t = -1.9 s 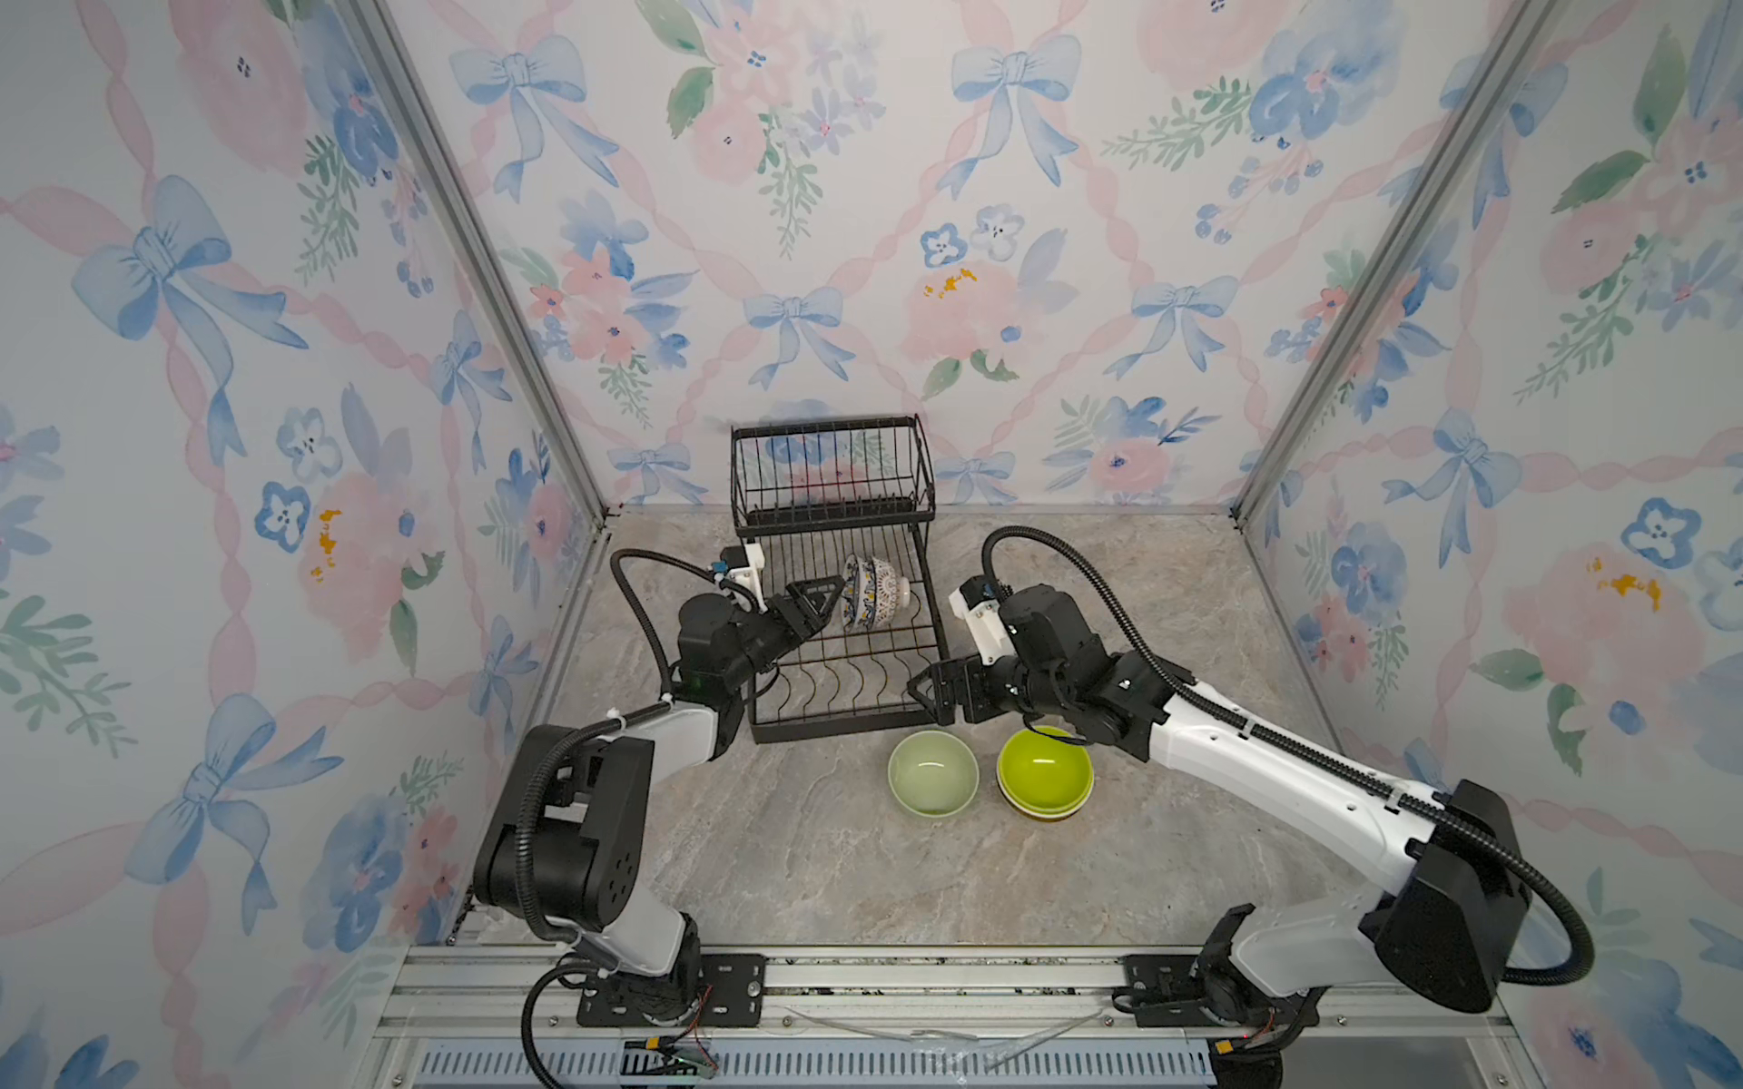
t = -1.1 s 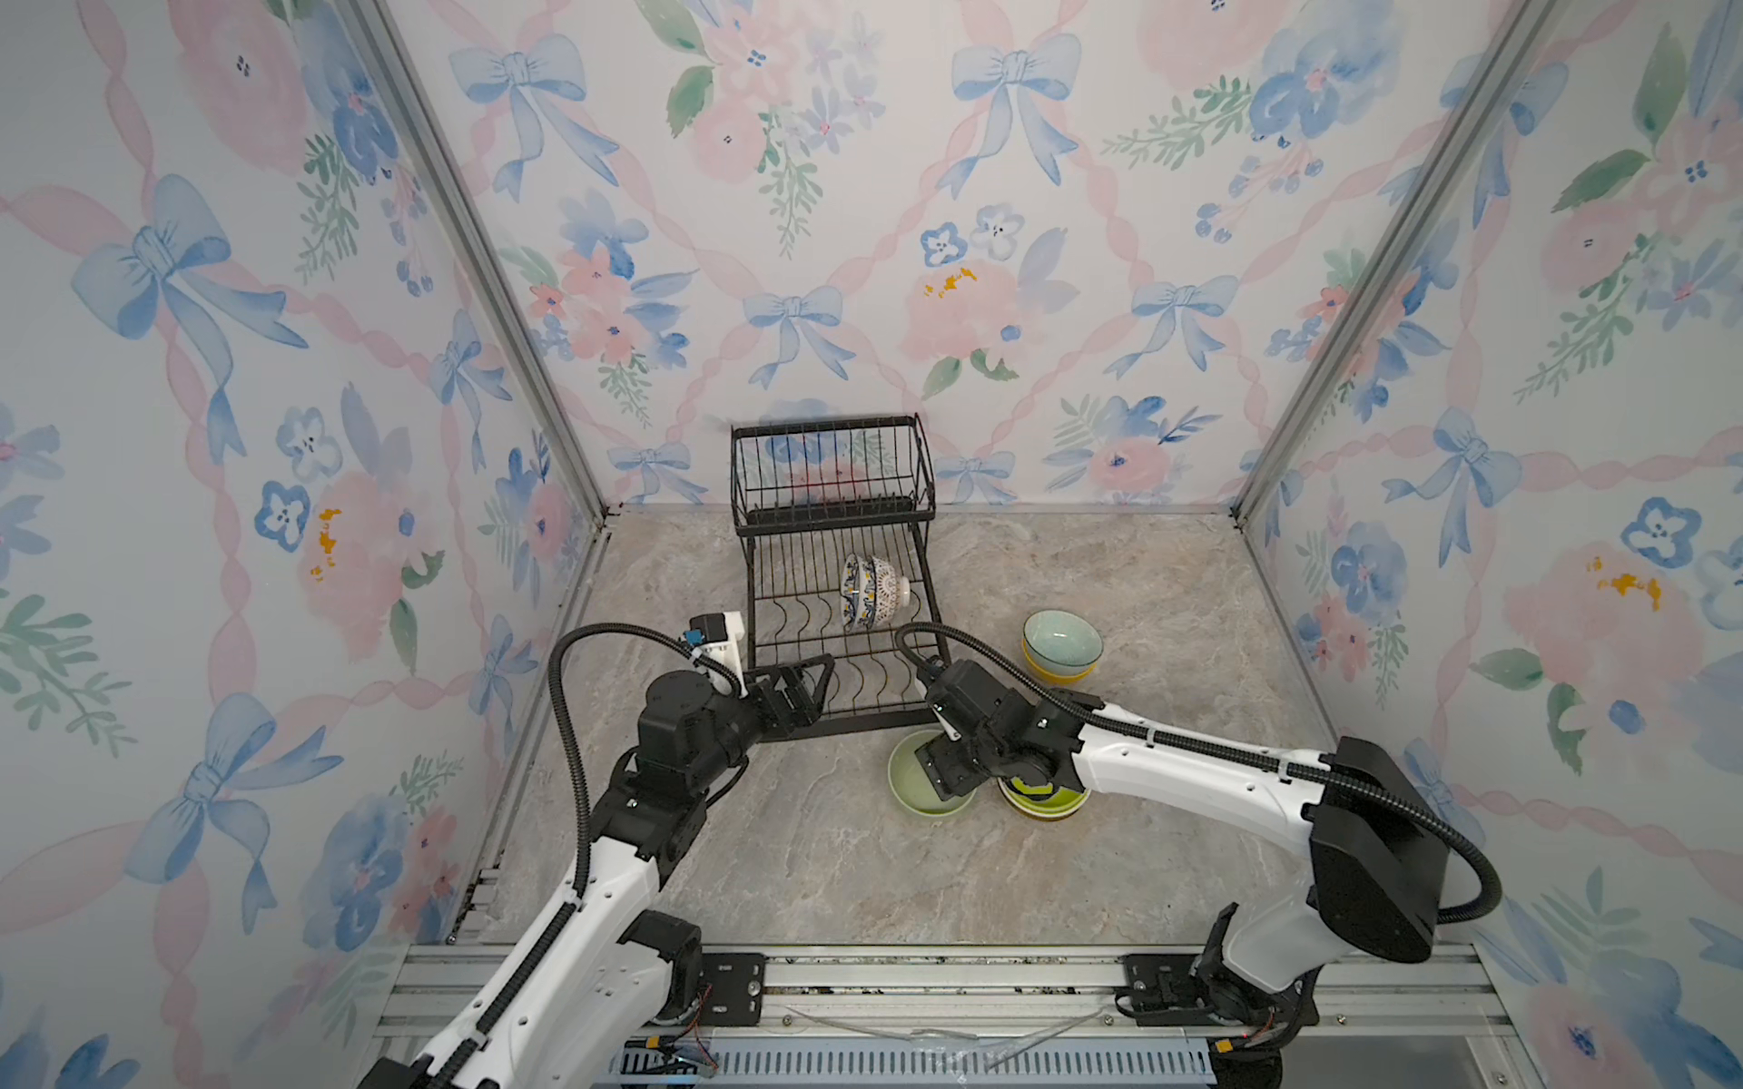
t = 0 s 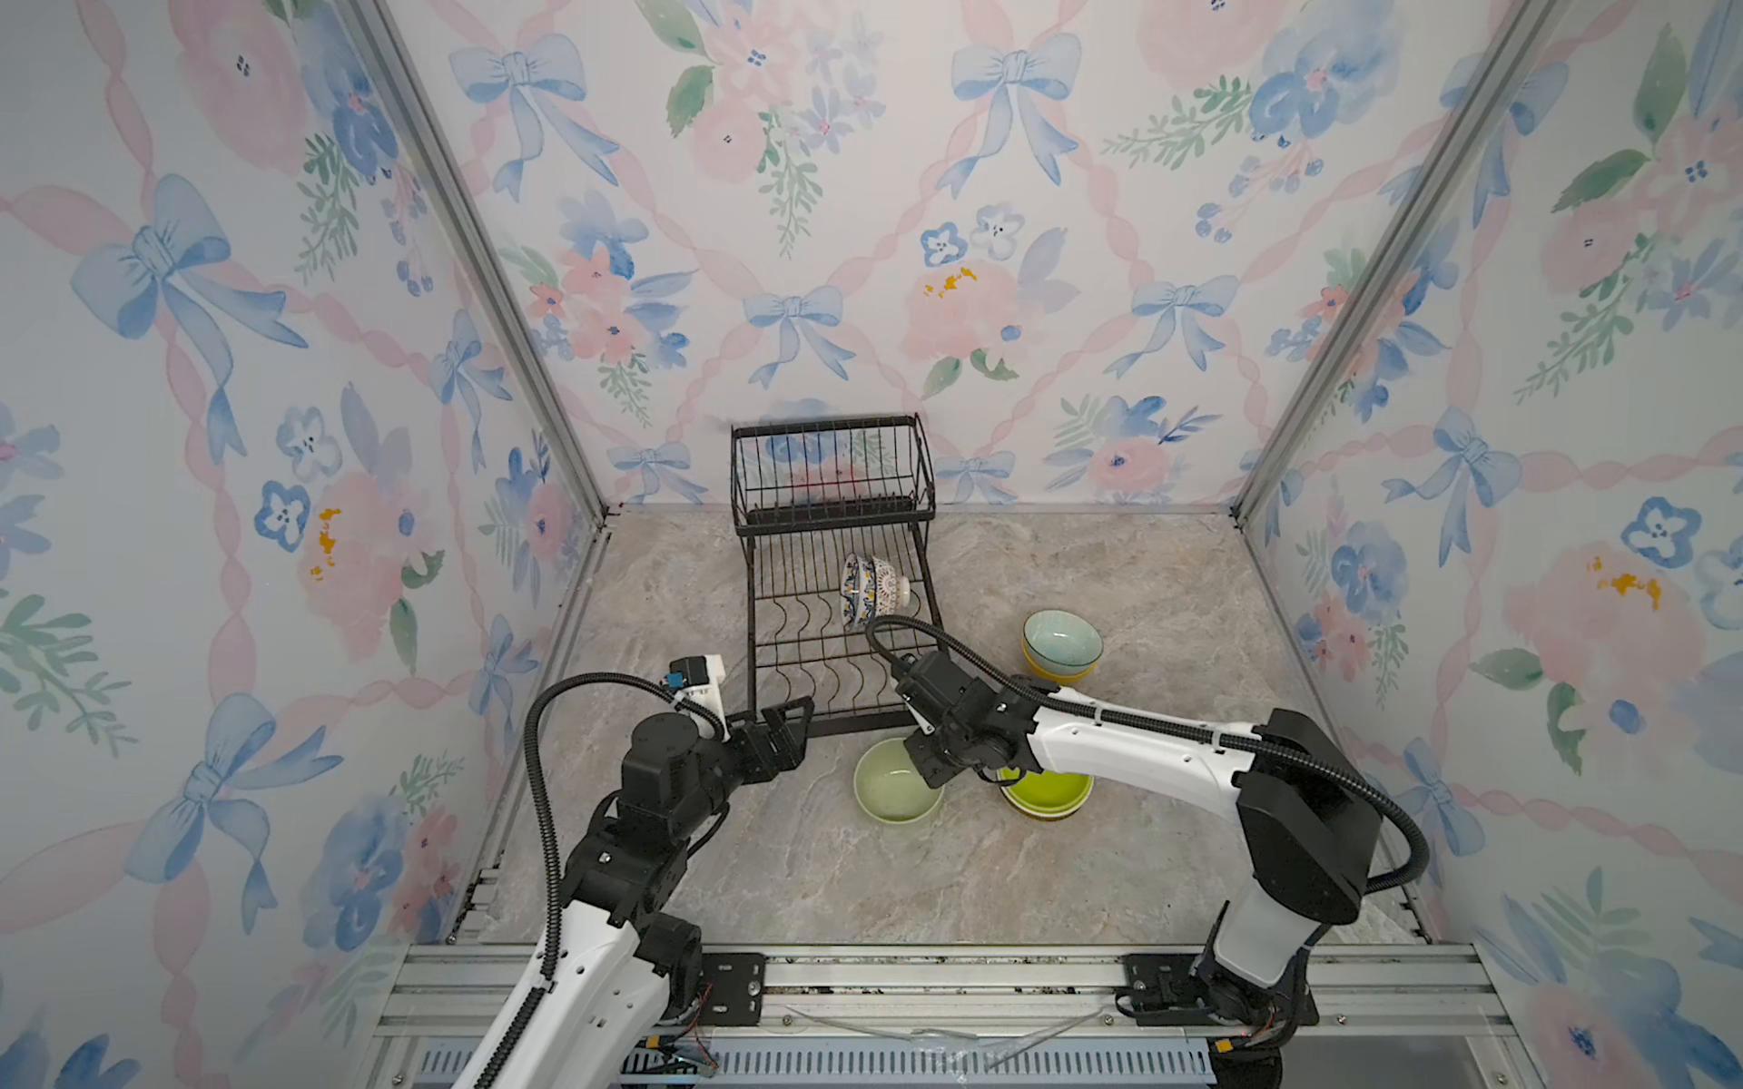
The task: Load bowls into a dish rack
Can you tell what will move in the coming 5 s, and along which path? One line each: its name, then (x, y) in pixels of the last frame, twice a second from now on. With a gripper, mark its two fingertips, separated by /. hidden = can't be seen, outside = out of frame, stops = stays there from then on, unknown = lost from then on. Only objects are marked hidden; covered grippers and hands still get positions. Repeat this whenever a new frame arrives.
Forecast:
pale green bowl: (899, 781) (868, 780) (850, 779) (850, 779) (850, 779) (850, 779) hidden hidden hidden (869, 730) (834, 676)
robot's left gripper: (755, 715)/(810, 702) (750, 713)/(807, 700) (754, 711)/(810, 701) (783, 715)/(841, 713) (842, 745)/(899, 757) (872, 766)/(913, 780) (878, 782)/(907, 793) (883, 785)/(901, 792) (887, 786)/(891, 788) (908, 772)/(912, 773) (850, 668)/(853, 668)
robot's right gripper: (922, 752)/(929, 748) (880, 753)/(887, 749) (853, 735)/(897, 710) (922, 741)/(977, 710) (943, 781)/(992, 751) (955, 778)/(1005, 751) (960, 782)/(1011, 758) (964, 782)/(1016, 759) (965, 783)/(1017, 760) (952, 764)/(1005, 742) (922, 720)/(975, 698)

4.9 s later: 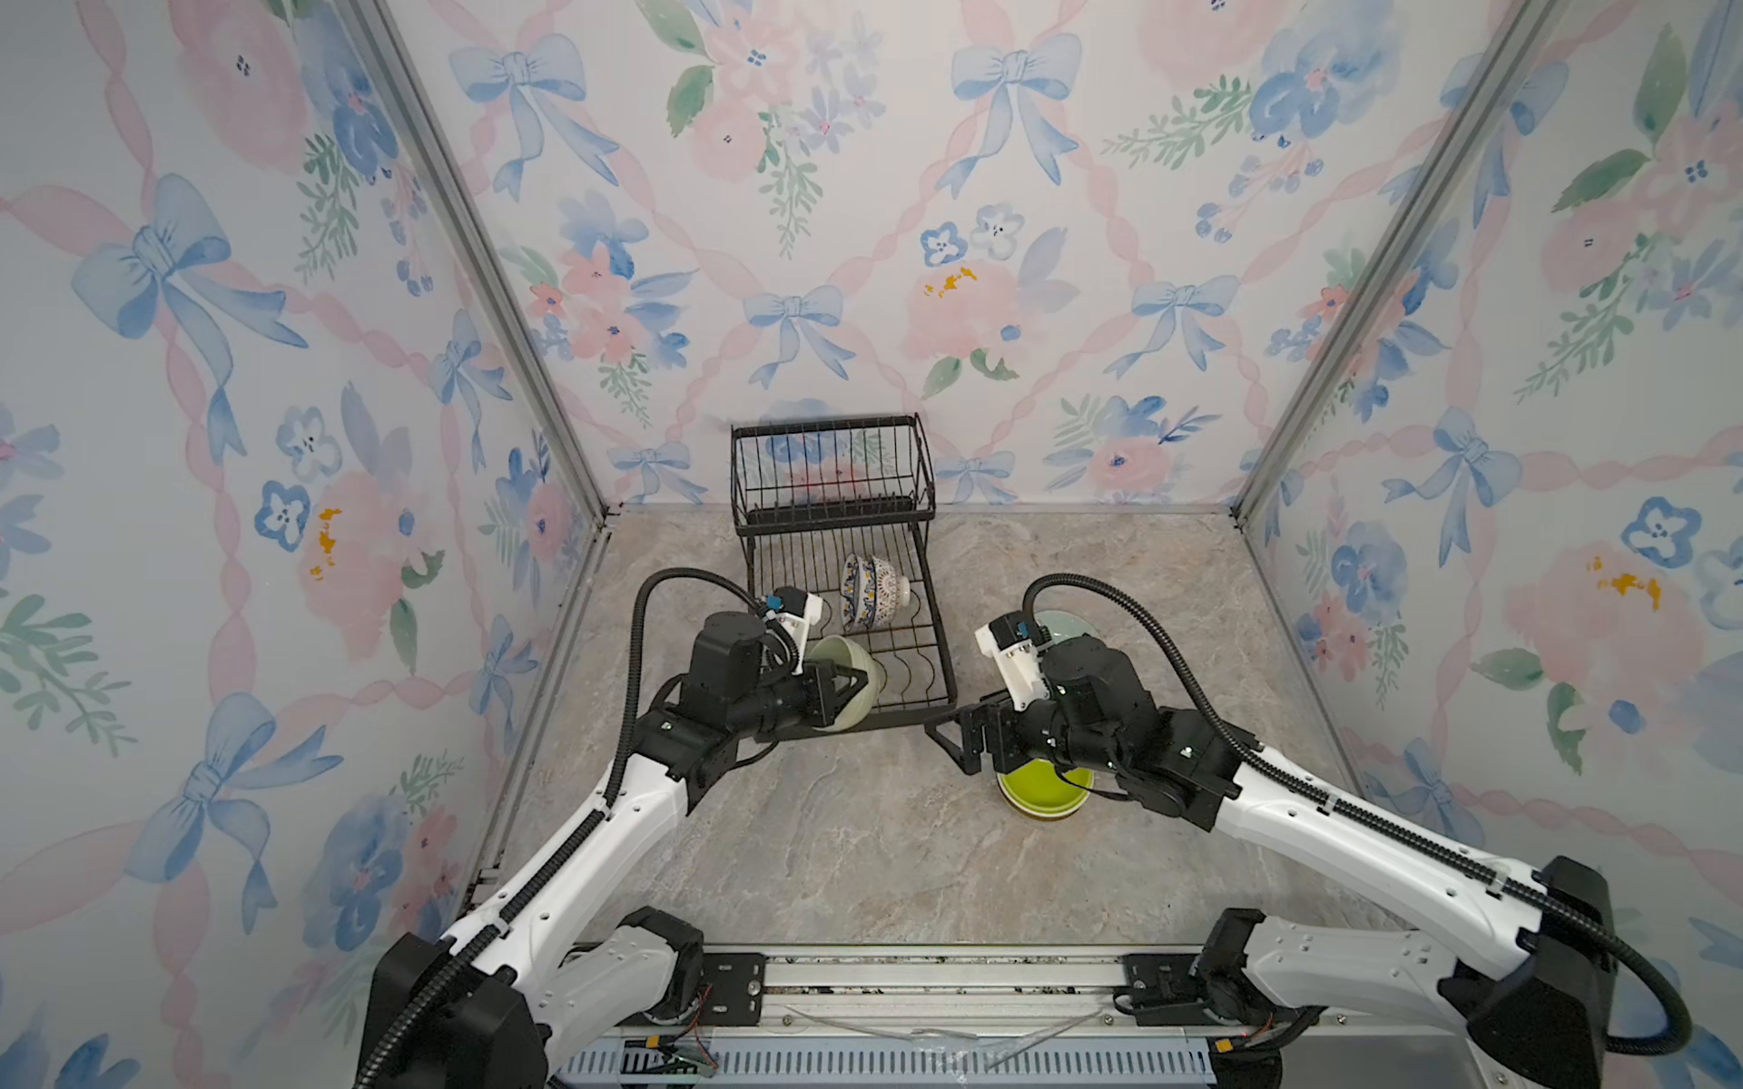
pale green bowl: (839, 683) (814, 648) (812, 626) (819, 594) (829, 594) stops
robot's left gripper: (863, 678)/(866, 678) (823, 637)/(825, 636) (817, 614)/(819, 613) (819, 579)/(821, 577) (826, 582)/(827, 580) (838, 582)/(838, 581) (843, 585)/(843, 583) (841, 583)/(840, 582) (839, 585)/(839, 581) (829, 586)/(828, 579) (815, 586)/(820, 558)
robot's right gripper: (927, 725)/(981, 702) (908, 712)/(963, 691) stops

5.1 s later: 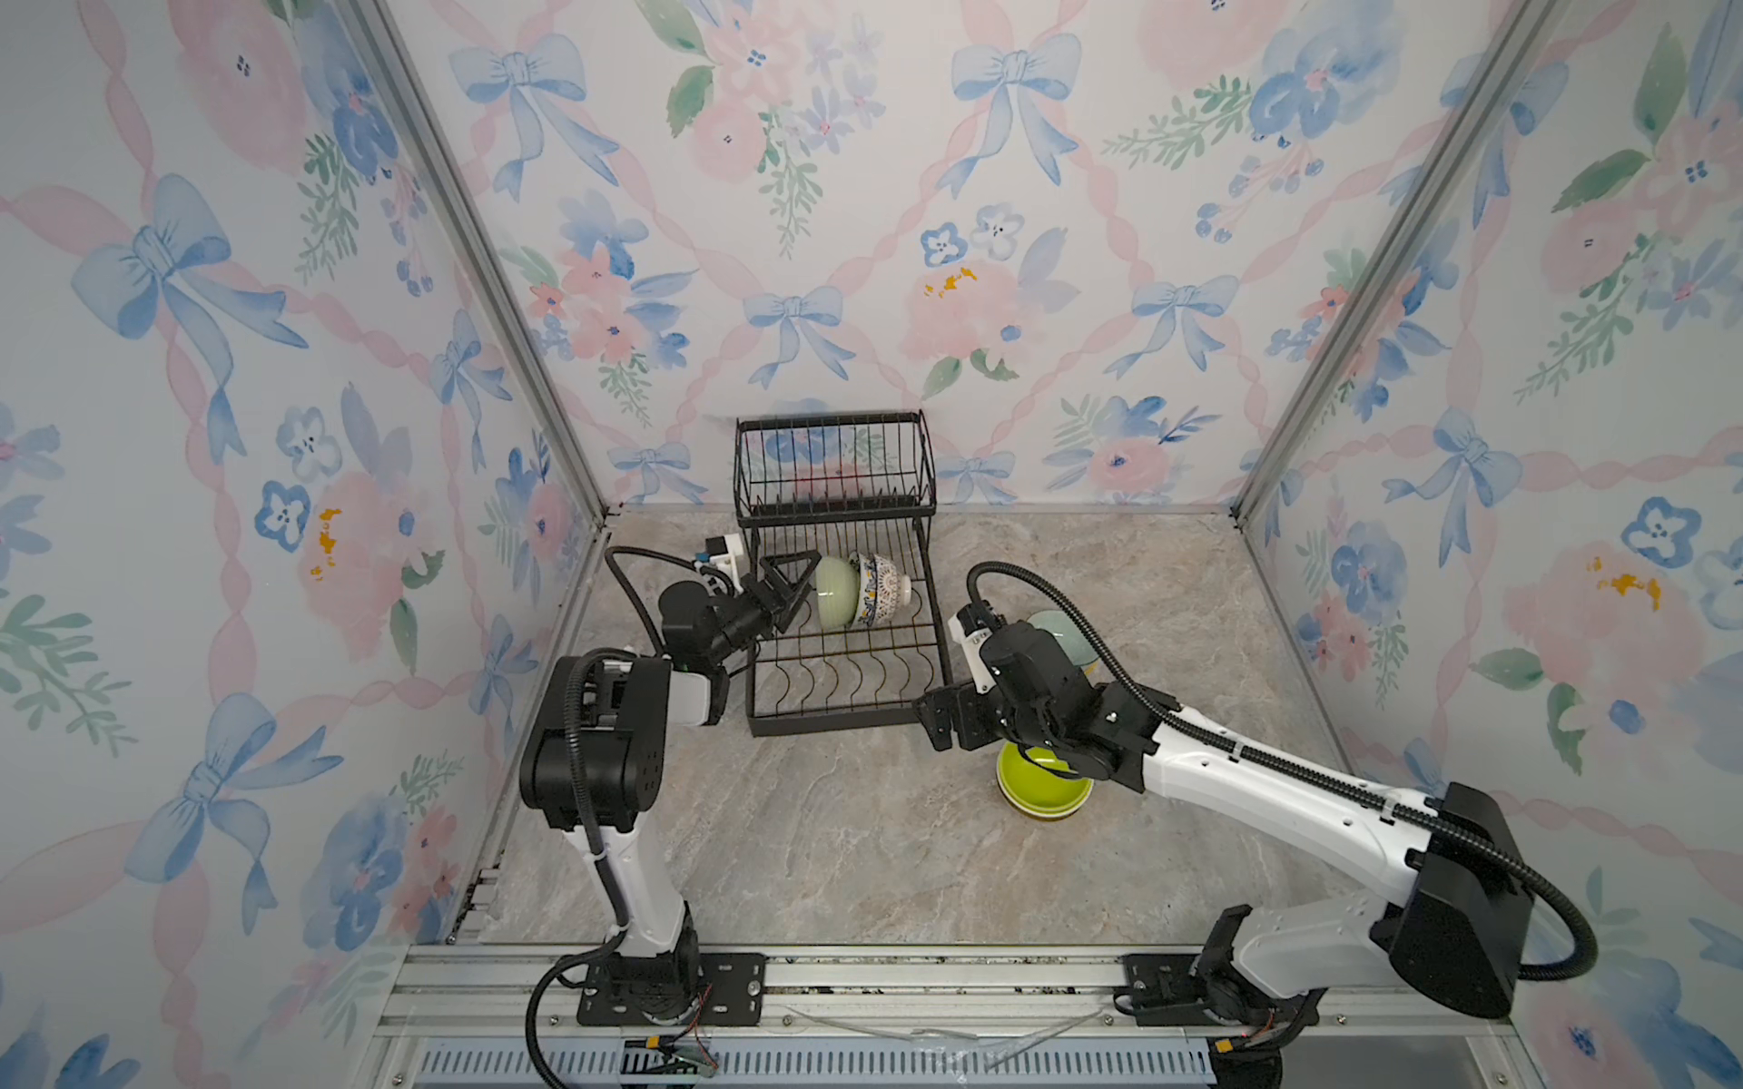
robot's left gripper: (810, 587)/(819, 557) (793, 616)/(824, 591) (837, 656)/(891, 652) (855, 696)/(917, 705) (859, 707)/(922, 717) stops
robot's right gripper: (914, 708)/(976, 687) (991, 712)/(1062, 694) (1055, 743)/(1113, 738) (1074, 752)/(1115, 751) (1075, 756)/(1100, 755) (1076, 750)/(1092, 749) (1080, 747)/(1090, 746) (1078, 747)/(1092, 746) (1080, 747)/(1083, 747) (1076, 734)/(1079, 734) (1059, 736)/(1103, 733)

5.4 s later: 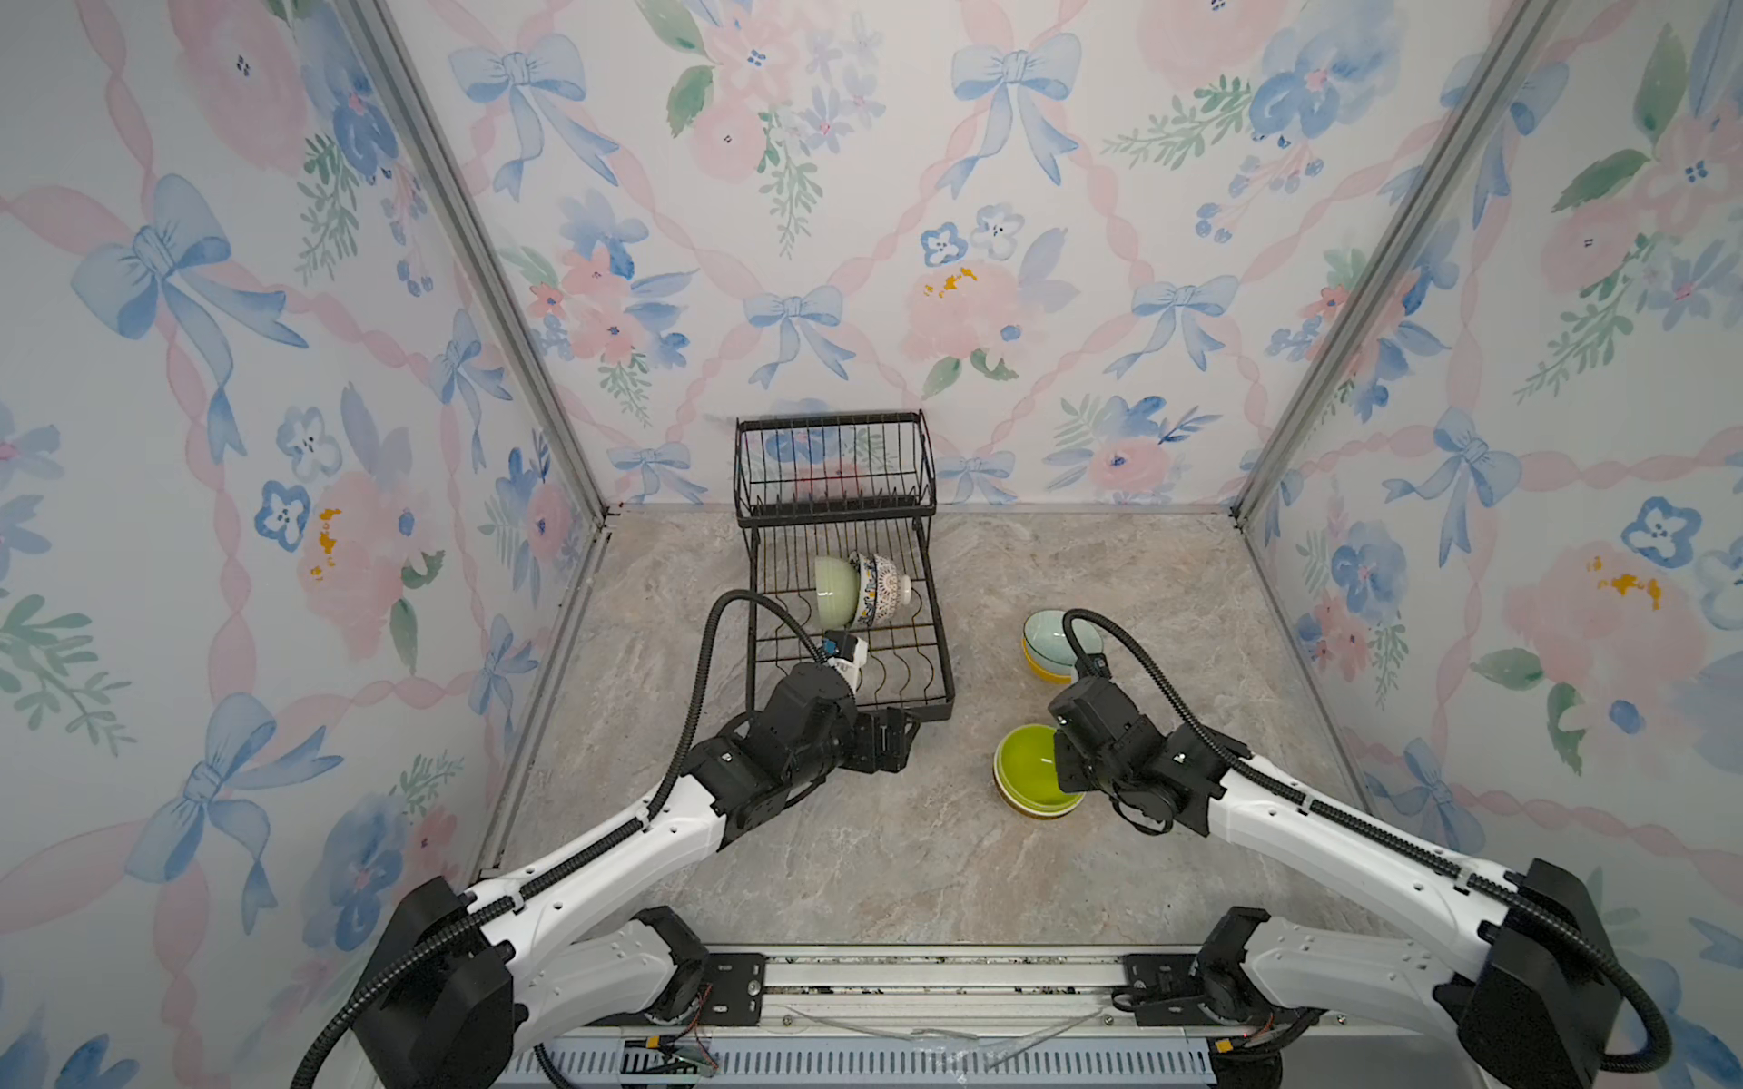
lime green bowl: (1040, 765) (1040, 765) (1034, 760) (1032, 755) (1022, 744) (969, 743) (886, 768) (853, 780) stops
robot's left gripper: (853, 712)/(918, 721) (853, 712)/(918, 721) (853, 712)/(918, 721) (851, 711)/(916, 720) (849, 704)/(914, 712) (821, 676)/(887, 678) (781, 688)/(847, 684) (789, 703)/(853, 701) (829, 735)/(893, 744) (865, 765)/(923, 781) (874, 795)/(914, 807)
robot's right gripper: (1063, 746)/(1094, 744) (1065, 753)/(1086, 751) (1072, 749)/(1076, 749) (1076, 746)/(1080, 746) (1068, 729)/(1071, 729) (997, 722)/(1001, 721) (892, 759)/(895, 758) (863, 752)/(901, 738) (913, 725)/(972, 697) (959, 788)/(1015, 757) (967, 802)/(1022, 773)

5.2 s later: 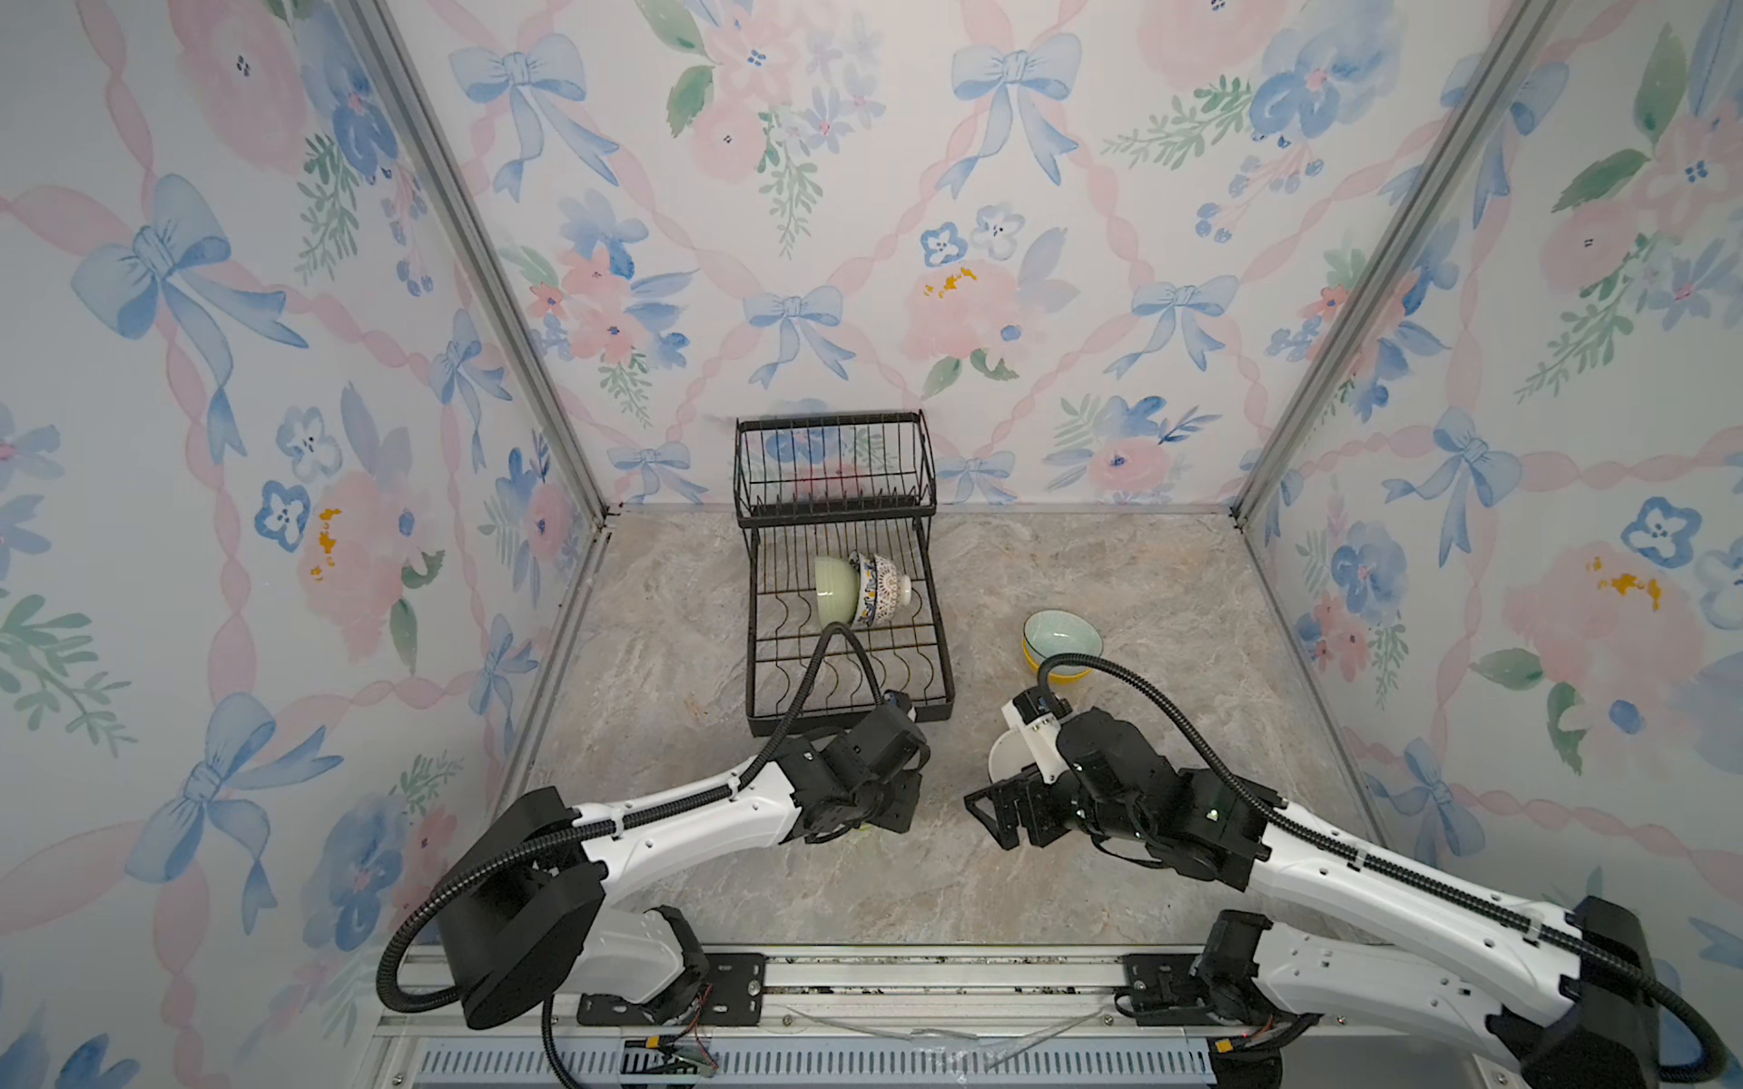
lime green bowl: (855, 784) hidden hidden (861, 705) (827, 669) (796, 636) (786, 616) (786, 605) (796, 597) (804, 592) (810, 589)
robot's left gripper: (882, 789)/(917, 799) (886, 793)/(902, 798) (898, 784)/(902, 785) (882, 707)/(886, 707) (816, 638)/(818, 637) (792, 616)/(794, 614) (788, 596)/(790, 594) (785, 586)/(786, 584) (801, 582)/(802, 580) stops
robot's right gripper: (966, 804)/(1021, 776) (967, 802)/(1023, 775) (966, 799)/(1022, 772) (947, 765)/(1004, 738) (926, 727)/(986, 702) (912, 719)/(972, 697) stops

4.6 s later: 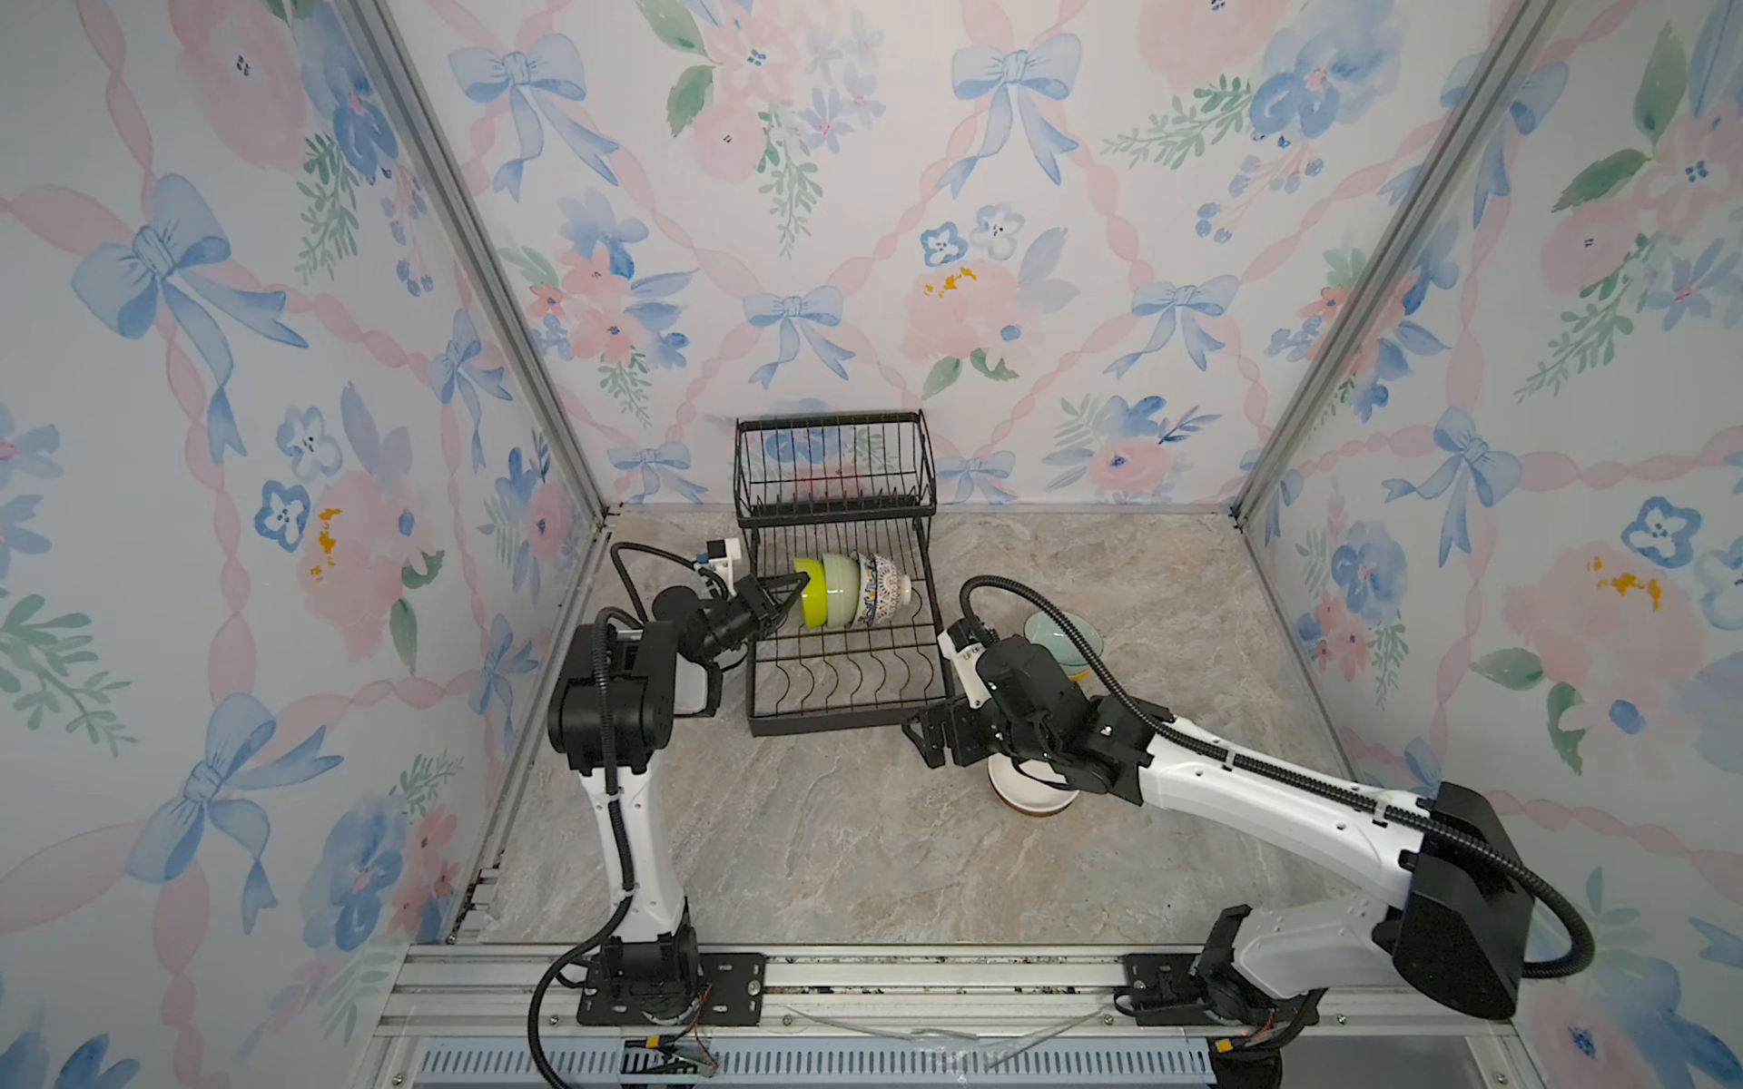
robot's left gripper: (810, 582)/(810, 580) (813, 582)/(813, 580) (815, 582)/(815, 580) (814, 582)/(814, 580) (814, 587)/(814, 585) (811, 590)/(811, 589) (807, 593)/(807, 592) (803, 594)/(803, 587) (794, 596)/(797, 567) (780, 606)/(794, 572) (776, 618)/(812, 594)
robot's right gripper: (904, 724)/(963, 702) (903, 724)/(962, 702) (900, 725)/(959, 703) (897, 729)/(956, 706) (890, 731)/(949, 707) (888, 732)/(947, 707) (887, 733)/(946, 709) (886, 733)/(944, 708) (887, 731)/(945, 707) (923, 707)/(985, 686) (1000, 693)/(1071, 678)

